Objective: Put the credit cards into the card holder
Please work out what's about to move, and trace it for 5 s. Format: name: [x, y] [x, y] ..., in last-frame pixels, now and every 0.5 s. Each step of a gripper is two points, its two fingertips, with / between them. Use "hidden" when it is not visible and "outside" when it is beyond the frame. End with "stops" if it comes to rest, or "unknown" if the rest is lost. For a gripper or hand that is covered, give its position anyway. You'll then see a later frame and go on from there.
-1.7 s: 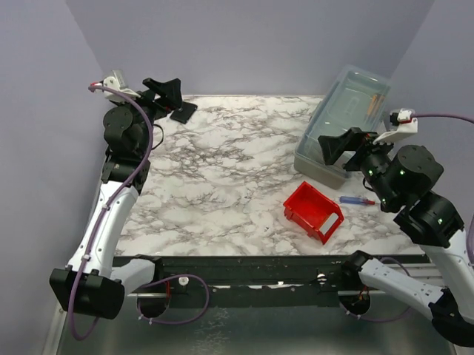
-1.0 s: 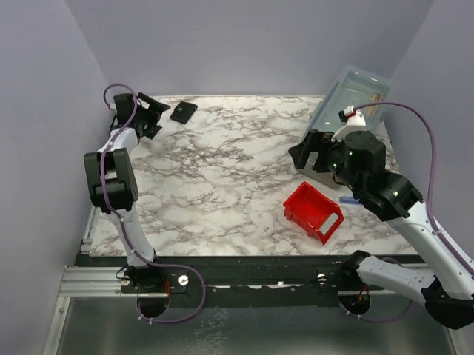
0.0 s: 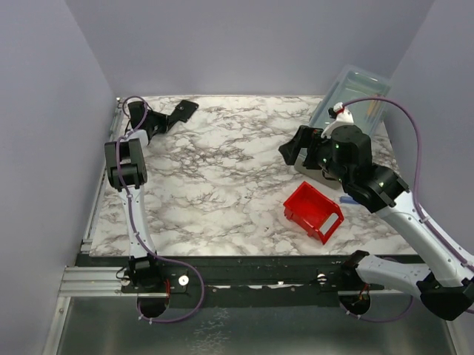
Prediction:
black card holder: [184, 110] [196, 140] [206, 161] [216, 178] [222, 191] [219, 192] [216, 192] [215, 192] [216, 190] [218, 186] [229, 173]
robot's left gripper: [175, 118]/[175, 118] [182, 138]/[182, 137] [209, 178]/[209, 178] [196, 192]/[211, 186] [205, 211]/[219, 196] [203, 203]/[209, 188] [202, 205]/[207, 191] [204, 200]/[209, 189] [210, 197]/[215, 189] [214, 191]/[216, 187] [225, 168]/[226, 166]
robot's right gripper: [281, 147]/[306, 149] [258, 162]/[283, 163] [239, 175]/[259, 170] [232, 184]/[244, 183] [232, 192]/[236, 193] [223, 194]/[228, 194] [225, 190]/[227, 190] [224, 191]/[226, 191] [226, 193]/[228, 193] [226, 196]/[227, 196] [236, 187]/[251, 186]

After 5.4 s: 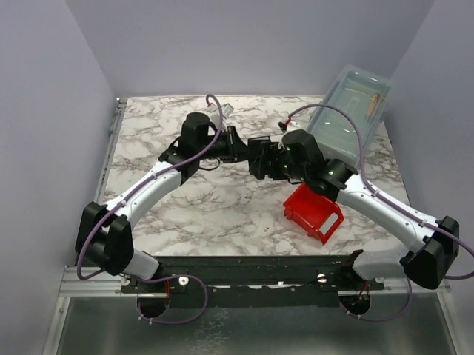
black card holder: [258, 152] [255, 159] [252, 165] [253, 165] [250, 166] [247, 168] [241, 170] [236, 171] [244, 171] [252, 171] [259, 173]
robot's left gripper: [254, 155]/[255, 155] [252, 163]/[254, 163] [250, 166]/[252, 166] [248, 165]/[250, 165] [247, 166]/[249, 166] [246, 168]/[248, 168] [242, 170]/[244, 171] [239, 170]/[241, 171] [242, 163]/[244, 163] [249, 167]/[251, 167] [256, 173]/[258, 174]
robot's right gripper: [251, 168]/[269, 168] [259, 164]/[274, 165] [256, 166]/[267, 167] [272, 172]/[282, 172] [249, 165]/[264, 165] [250, 165]/[263, 165] [246, 170]/[256, 170] [245, 168]/[250, 168] [262, 178]/[266, 178] [260, 174]/[272, 173] [269, 175]/[276, 174]

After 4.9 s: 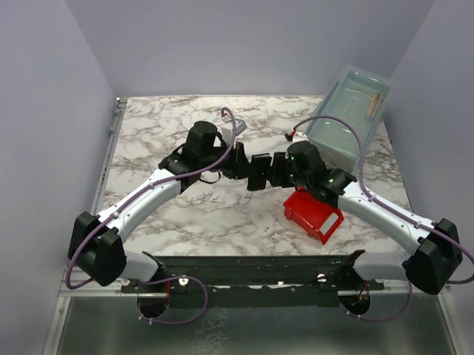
black card holder: [258, 172] [258, 180] [246, 199] [242, 207] [241, 208] [241, 207] [242, 207] [241, 207] [238, 205] [236, 203] [231, 203]
robot's left gripper: [255, 172]/[257, 173] [255, 178]/[257, 178] [239, 200]/[242, 199] [222, 207]/[242, 200] [226, 208]/[246, 206] [221, 206]/[243, 205] [224, 207]/[246, 207] [224, 206]/[241, 206] [226, 201]/[232, 200] [223, 204]/[231, 204] [214, 205]/[219, 204]
robot's right gripper: [267, 176]/[277, 175] [273, 181]/[273, 181] [257, 205]/[257, 205] [252, 214]/[252, 214] [249, 213]/[249, 213] [250, 212]/[250, 212] [251, 212]/[251, 212] [251, 213]/[251, 213] [254, 213]/[254, 213] [252, 205]/[254, 204] [243, 197]/[251, 197]

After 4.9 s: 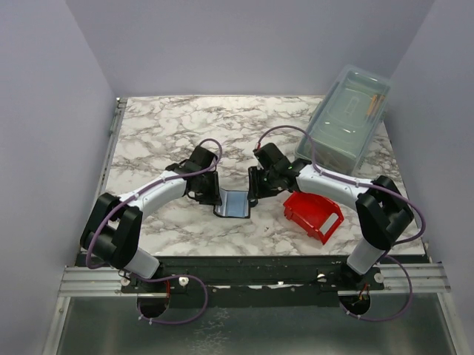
robot's left gripper: [217, 204]/[222, 204] [194, 209]/[211, 200] [192, 208]/[207, 198] [208, 194]/[215, 190] [210, 207]/[212, 206] [203, 197]/[215, 191] [235, 177]/[256, 176] [235, 181]/[256, 181] stops
robot's right gripper: [248, 198]/[256, 197] [234, 200]/[239, 199] [219, 199]/[219, 199] [220, 205]/[220, 206] [232, 210]/[233, 210] [235, 192]/[244, 192] [300, 218]/[322, 230] [318, 209]/[341, 226] [322, 207]/[344, 220] [321, 218]/[340, 230] [325, 222]/[340, 232]

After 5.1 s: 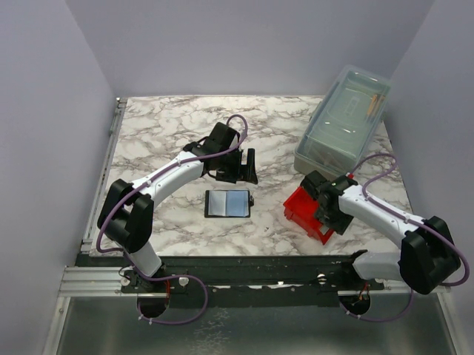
red plastic bin: [313, 212] [314, 213] [315, 214] [316, 214] [316, 214] [317, 216] [320, 219] [321, 220] [321, 220] [319, 217] [311, 205]
robot's left gripper: [236, 181]/[257, 182] [237, 182]/[257, 182] [237, 182]/[257, 182] [237, 182]/[257, 182] [237, 182]/[258, 183] [238, 182]/[258, 183] [238, 183]/[258, 183] [240, 184]/[259, 184] [278, 202]/[297, 204] [289, 203]/[300, 205] [283, 190]/[289, 191]
robot's right gripper: [326, 222]/[339, 231] [329, 223]/[337, 228] [331, 223]/[334, 225] [332, 222]/[332, 222] [326, 218]/[340, 226] [328, 225]/[338, 231] [331, 225]/[336, 228] [331, 226]/[334, 228] [330, 226]/[333, 228] [328, 224]/[331, 226] [318, 208]/[321, 210]

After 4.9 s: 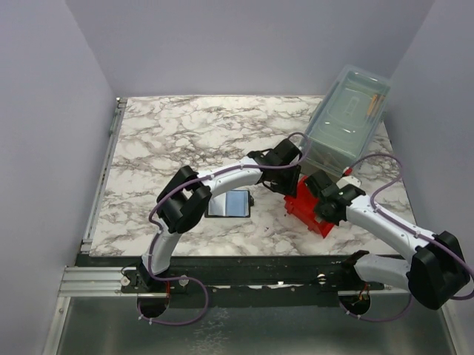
red plastic bin: [313, 208] [303, 195] stops
robot's left gripper: [287, 194]/[293, 195] [276, 184]/[282, 185] [277, 186]/[283, 188] stops
robot's right gripper: [322, 213]/[324, 215] [312, 199]/[315, 201] [311, 202]/[319, 208] [315, 206]/[329, 215] [315, 199]/[334, 210] [314, 201]/[333, 210] [319, 200]/[331, 207] [320, 201]/[328, 206] [321, 201]/[327, 204] [322, 201]/[324, 202] [323, 199]/[323, 199]

